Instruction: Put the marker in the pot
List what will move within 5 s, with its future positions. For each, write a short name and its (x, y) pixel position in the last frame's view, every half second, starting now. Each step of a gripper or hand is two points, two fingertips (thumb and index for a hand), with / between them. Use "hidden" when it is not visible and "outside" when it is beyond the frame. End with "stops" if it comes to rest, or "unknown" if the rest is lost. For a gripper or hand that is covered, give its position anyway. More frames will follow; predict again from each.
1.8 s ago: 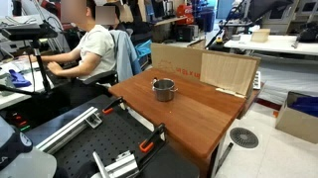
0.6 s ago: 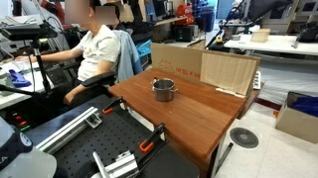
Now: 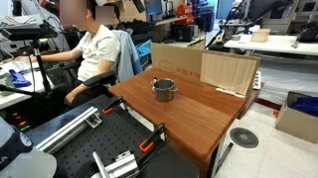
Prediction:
human hand on the left: (22, 60)/(14, 60) (22, 60)/(14, 60) (21, 59)/(13, 58) (22, 60)/(14, 60) (22, 60)/(14, 60) (32, 63)/(28, 65) (43, 65)/(41, 70) (64, 61)/(62, 66) (74, 59)/(74, 64) (73, 60)/(73, 65) (72, 61)/(71, 65)
human hand on the right: (66, 99)/(66, 104) (66, 99)/(66, 104) (66, 99)/(66, 104) (66, 99)/(66, 104) (66, 99)/(66, 104) (64, 97)/(65, 102) (63, 95)/(64, 100) (59, 90)/(58, 94) (59, 75)/(56, 79) (69, 69)/(63, 72) (73, 68)/(65, 70)
gripper: outside/(144, 10) outside/(150, 16) (164, 18)/(145, 31) (159, 39)/(142, 47) (161, 51)/(144, 58) (159, 60)/(144, 67) (162, 60)/(149, 68) (162, 60)/(149, 68) (161, 60)/(149, 69) (158, 64)/(147, 73) (156, 74)/(142, 80)

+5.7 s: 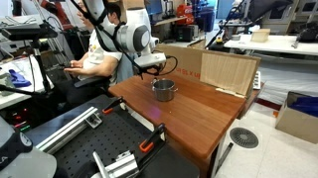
white marker with black cap: (155, 81) (155, 81) (155, 81) (153, 79) (152, 78) (149, 71) (155, 75) (158, 70) (158, 75) (158, 81) (161, 84)
human hand on the left: (71, 61)/(70, 66) (68, 61)/(68, 66) (26, 49)/(23, 53) (22, 52)/(17, 54) (18, 56)/(11, 55) stops
human hand on the right: (72, 68)/(64, 70) (73, 71)/(65, 74) (67, 71)/(61, 76) (65, 74)/(59, 78) (63, 78)/(58, 81) stops
gripper: (158, 74)/(143, 78) (160, 79)/(145, 82) (159, 81)/(152, 83) (158, 81)/(155, 82) (151, 74)/(149, 75) (148, 66)/(145, 67) (153, 66)/(150, 67) (156, 59)/(153, 60) (157, 66)/(153, 67) (156, 72)/(152, 73) (160, 74)/(157, 76)

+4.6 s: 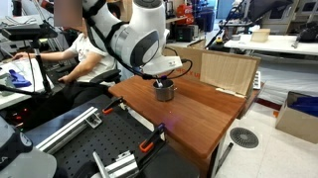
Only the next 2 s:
human hand on the right: (63, 77)/(59, 80) (61, 75)/(56, 79) (45, 58)/(42, 63) (33, 60)/(30, 66) (30, 60)/(26, 65)
gripper: (156, 73)/(153, 74) (161, 75)/(156, 77) (167, 75)/(152, 79) (163, 72)/(147, 77) (163, 67)/(146, 71)

